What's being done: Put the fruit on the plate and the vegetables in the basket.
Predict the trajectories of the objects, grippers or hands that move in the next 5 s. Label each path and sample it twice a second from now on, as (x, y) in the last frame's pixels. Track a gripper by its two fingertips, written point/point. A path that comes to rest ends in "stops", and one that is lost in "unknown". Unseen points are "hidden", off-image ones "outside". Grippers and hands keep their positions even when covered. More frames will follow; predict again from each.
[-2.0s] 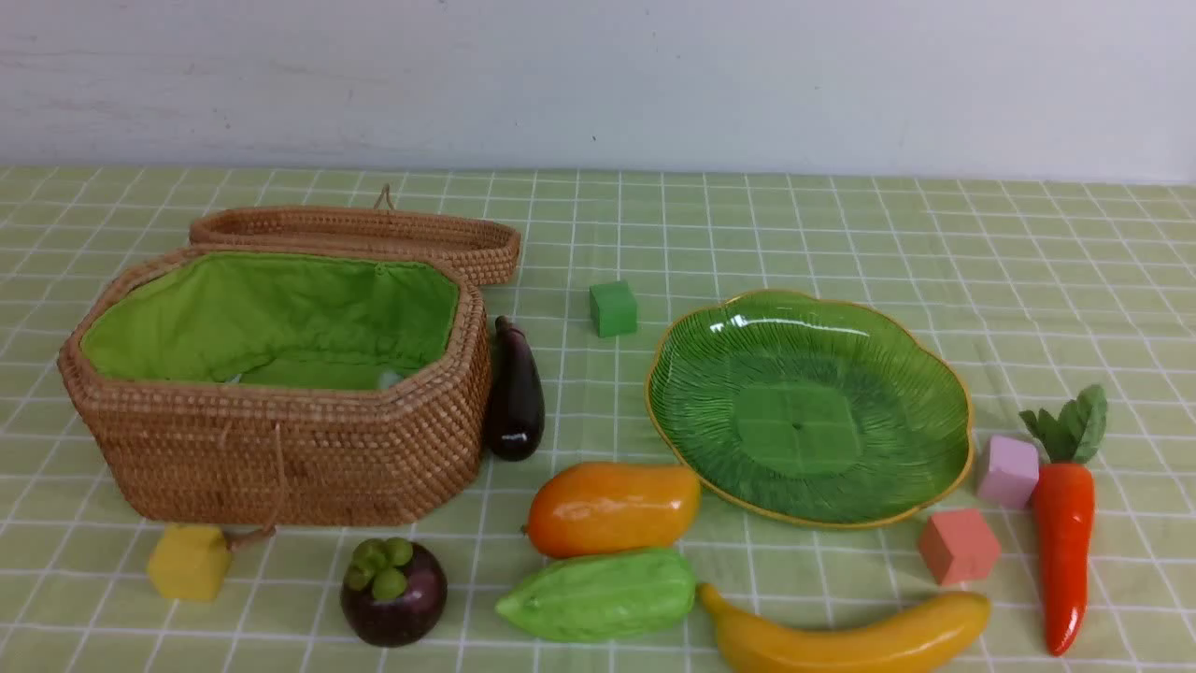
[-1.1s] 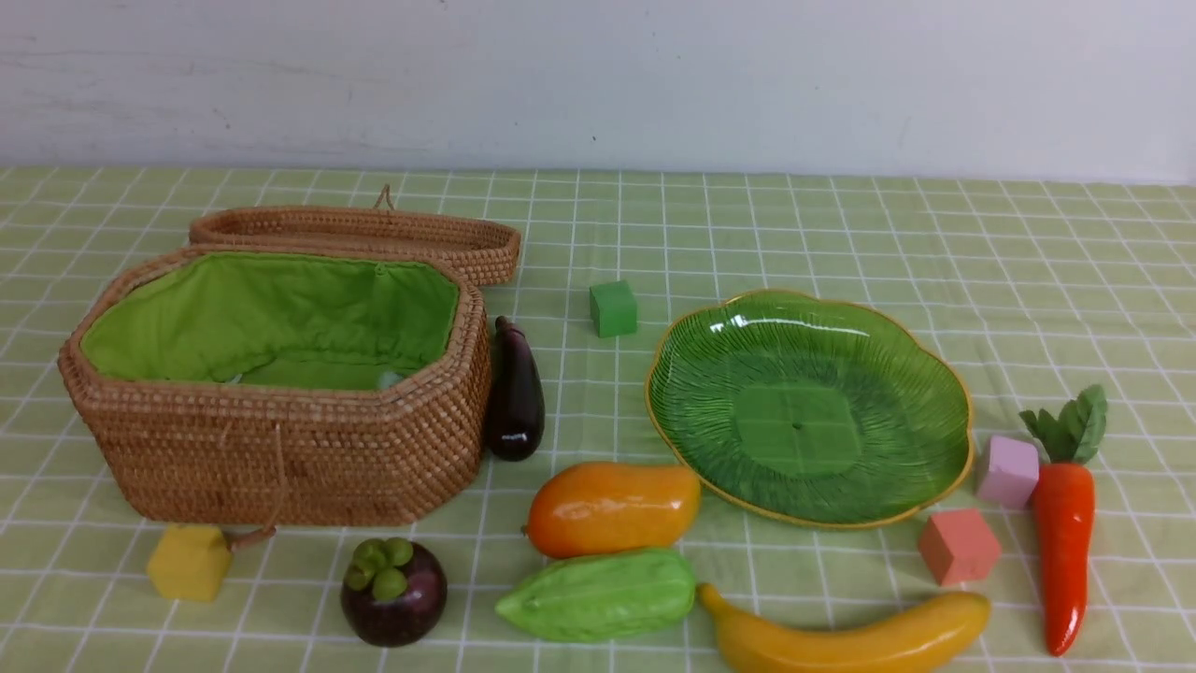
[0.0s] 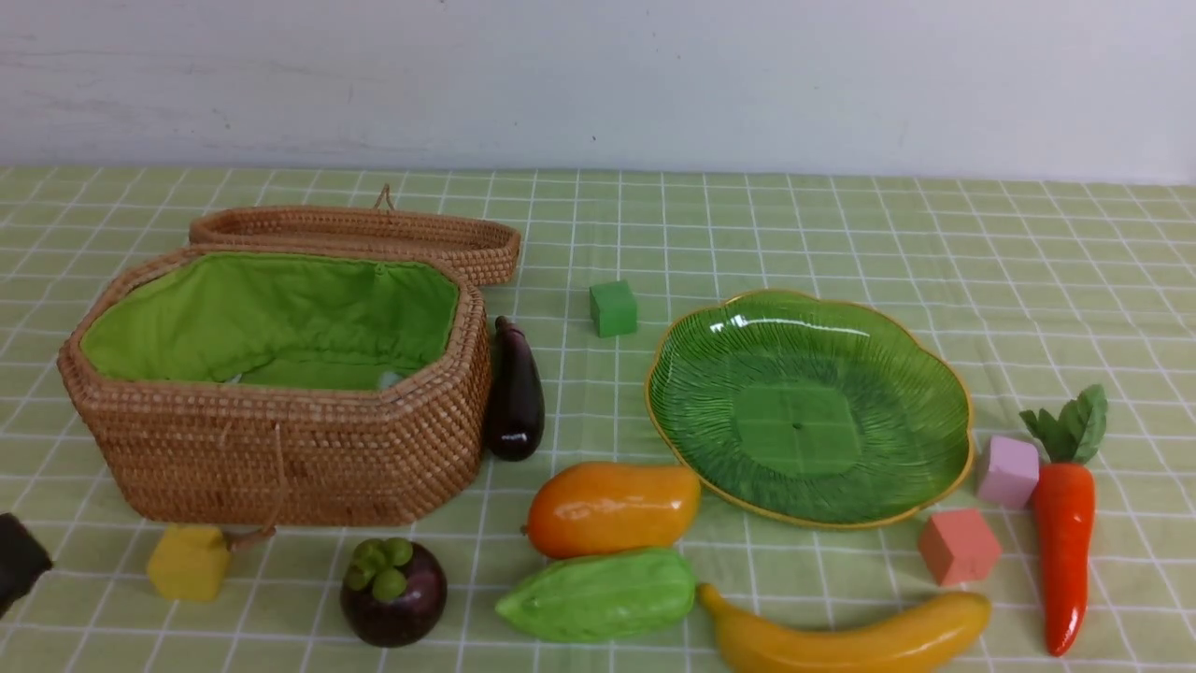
purple mangosteen: (392, 591) (392, 591) (392, 591) (392, 591) (392, 591) (394, 568) (396, 540) (706, 418) (815, 438) (811, 454) (811, 454)
robot's left gripper: (25, 546)/(26, 546) (251, 536)/(251, 536) (330, 555)/(380, 571) (340, 549)/(425, 581) (371, 546)/(450, 582) (373, 573)/(445, 607) (355, 547)/(430, 595) (765, 333)/(836, 389) (816, 404)/(879, 455) (790, 325)/(848, 366) (594, 500)/(594, 500)

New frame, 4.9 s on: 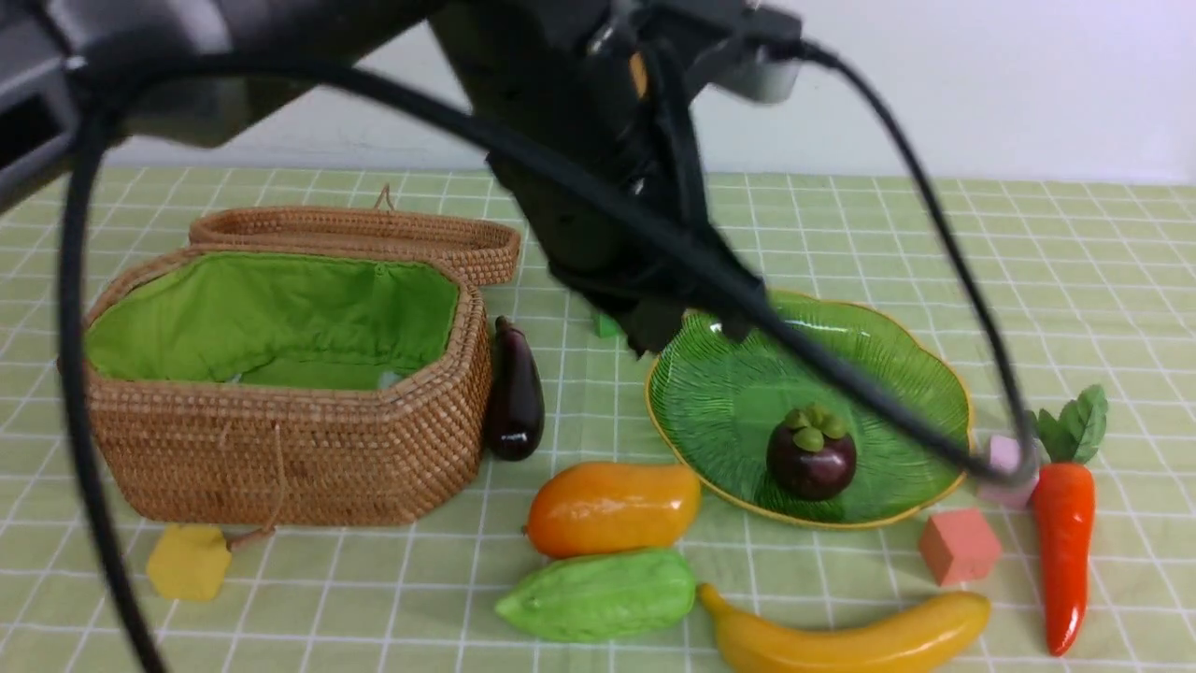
green bitter gourd: (598, 594) (598, 594) (599, 597) (600, 600) (586, 609) (483, 387) (281, 325) (269, 351) (291, 378) (280, 376) hidden
orange mango: (613, 509) (613, 509) (613, 509) (613, 509) (616, 500) (621, 490) stops
robot's left gripper: (648, 366)/(648, 366) (609, 566)/(635, 662) (607, 544)/(611, 628) (619, 569)/(623, 651) (605, 583)/(609, 659) (522, 377)/(577, 442) (236, 288)/(302, 320) (218, 273)/(297, 319) (297, 254)/(359, 288) (599, 476)/(600, 518) (636, 438)/(626, 527)

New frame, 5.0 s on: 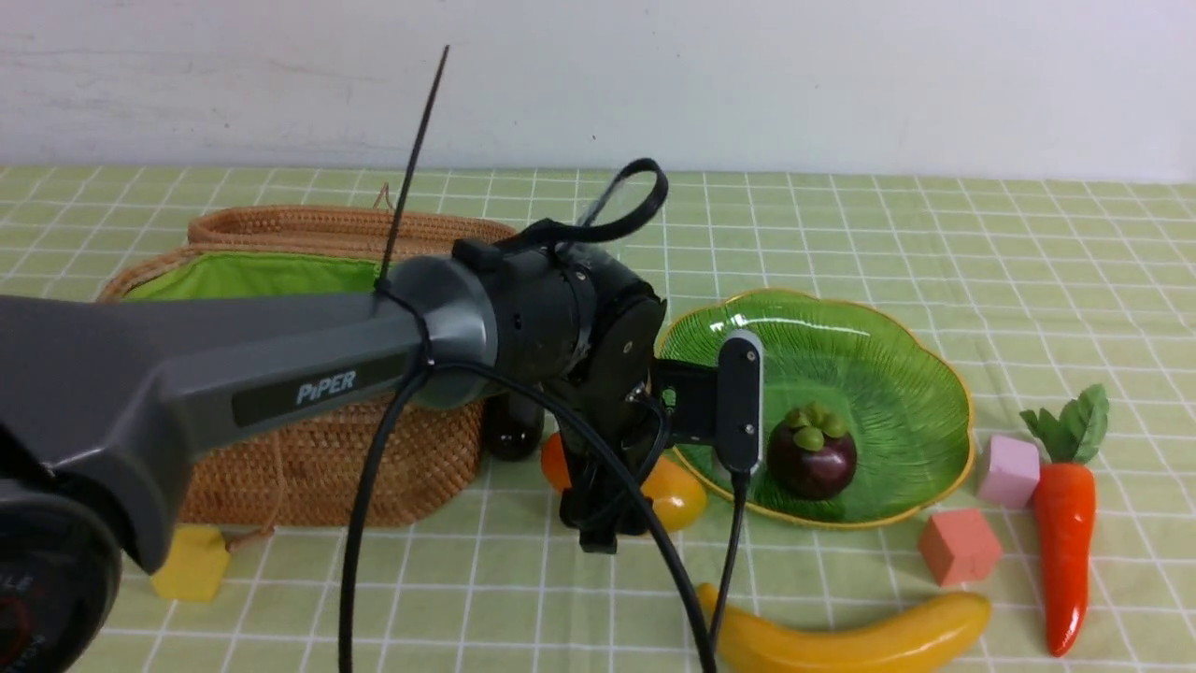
orange mango: (622, 482) (618, 468) (600, 515) (593, 556) (591, 566) (582, 556) (680, 383) (726, 364) (750, 389) (762, 400) (762, 400)
robot's left gripper: (636, 438)/(626, 527) (626, 436)/(612, 514) (616, 479)/(611, 560) (626, 497)/(626, 590) (652, 534)/(648, 630) (633, 558)/(633, 639) (698, 357)/(738, 429) (803, 317)/(856, 370) (813, 291)/(877, 350) (719, 248)/(719, 248) (643, 365)/(645, 366)

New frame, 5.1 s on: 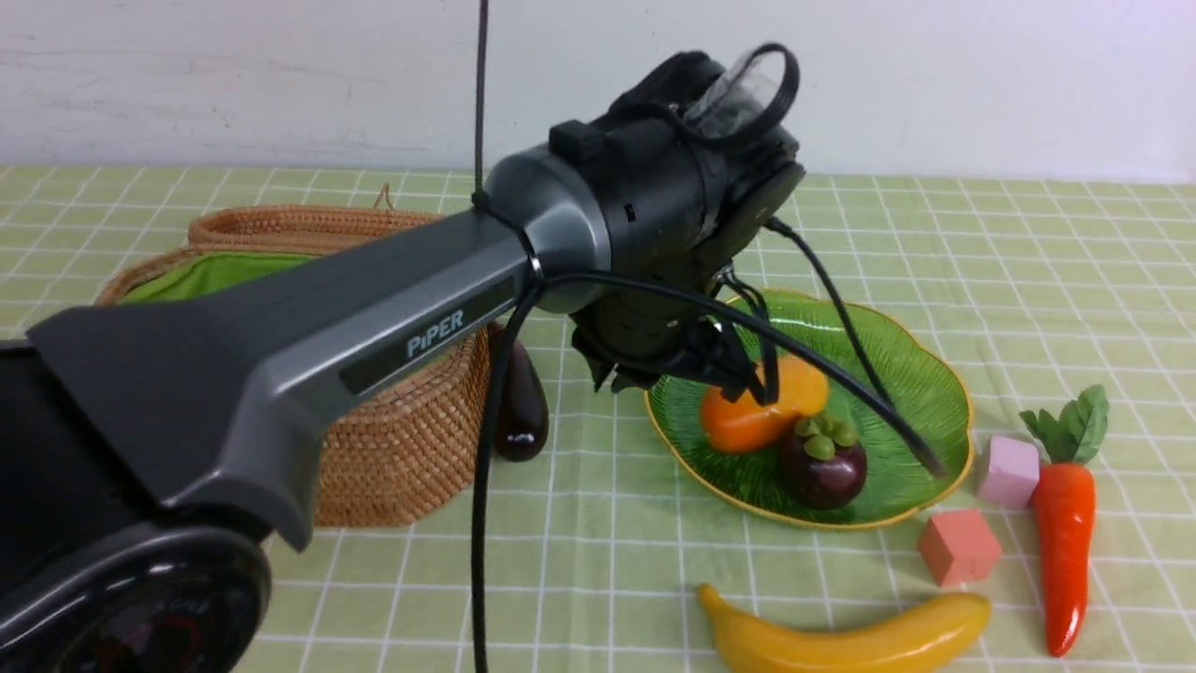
dark purple eggplant: (516, 393) (517, 393) (518, 394) (520, 394) (520, 394) (521, 396) (529, 402) (553, 372) (598, 299) (386, 219) (267, 305)
robot's left gripper: (610, 370)/(620, 376) (507, 353)/(572, 389) (507, 379)/(566, 414) (507, 378)/(566, 413) (510, 379)/(569, 414) (510, 390)/(558, 420) (509, 402)/(552, 432) (532, 371)/(578, 402) (581, 259)/(638, 293) (285, 222)/(339, 263) (238, 282)/(285, 324)

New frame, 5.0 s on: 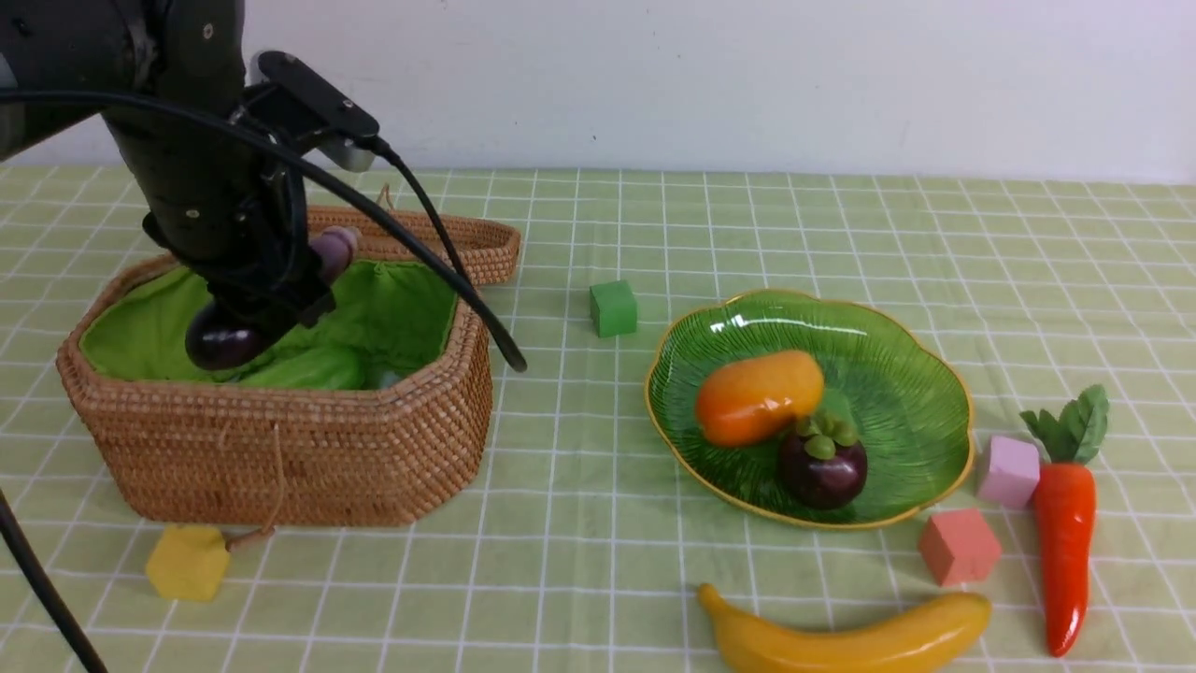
dark purple eggplant: (267, 305) (323, 347) (368, 381) stops
orange carrot with leaves: (1065, 520) (1065, 520) (1065, 520) (1065, 520) (1056, 518) (1080, 524) (877, 434) (516, 280) (286, 233) (254, 347) (243, 385)
robot's left gripper: (238, 282)/(285, 324) (219, 245)/(295, 277) (347, 467)/(348, 467) (318, 607)/(318, 607) (320, 582)/(320, 582) (323, 583)/(324, 583) (263, 527)/(263, 527) outside outside outside (206, 635)/(206, 636)
robot's right gripper: outside outside (1134, 582)/(1154, 568) (1119, 516)/(1158, 517) (1014, 513)/(1087, 532) (1022, 536)/(1076, 547) (969, 355)/(1026, 354) (356, 212)/(400, 175) (262, 267)/(312, 213) (404, 261)/(465, 207) (688, 318)/(689, 318)

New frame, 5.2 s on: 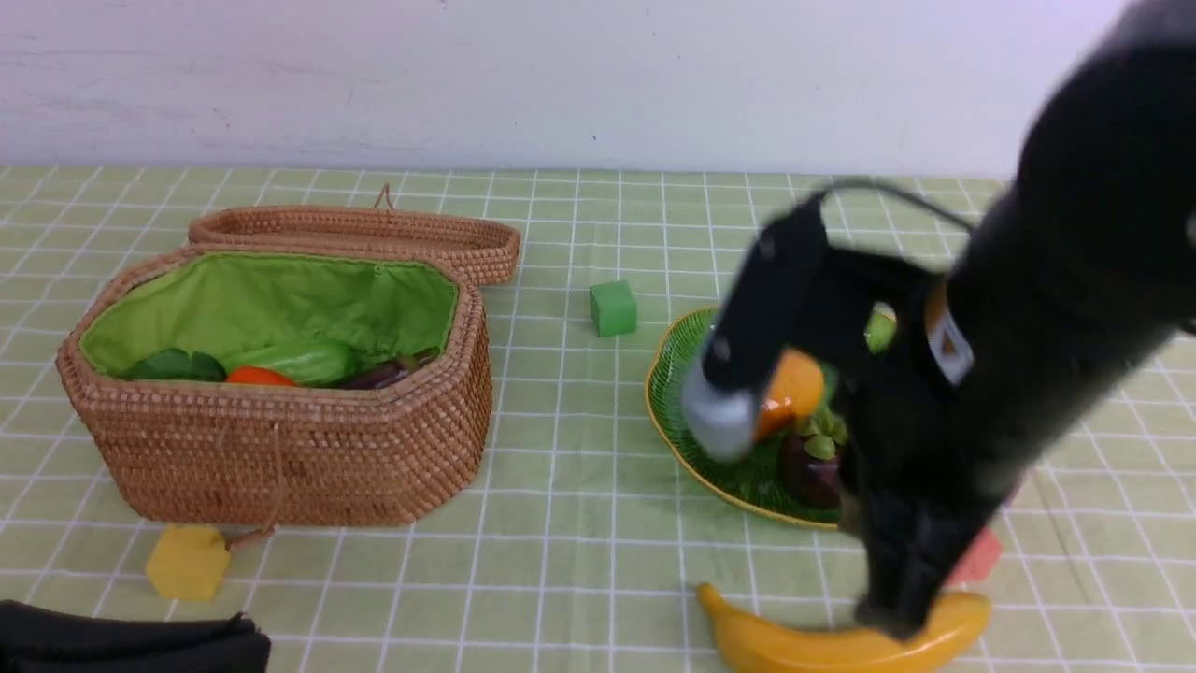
orange mango: (759, 398) (759, 398) (759, 398) (759, 398) (759, 398) (752, 397) (724, 394) stops
yellow banana: (845, 639) (845, 639) (851, 619) (865, 570) (866, 466) (853, 364) (828, 399) (837, 406) stops
robot's left gripper: (251, 655)/(252, 655) (254, 659)/(255, 659) (251, 663)/(251, 664) (249, 663)/(250, 664) (252, 649)/(253, 650) (252, 650)/(253, 651) (245, 608)/(245, 609) outside outside outside outside
robot's right gripper: (861, 538)/(865, 525) outside/(860, 595) outside/(824, 628) outside/(860, 669) (803, 311)/(843, 288) (790, 339)/(865, 311) (1002, 346)/(1050, 334) outside outside outside outside

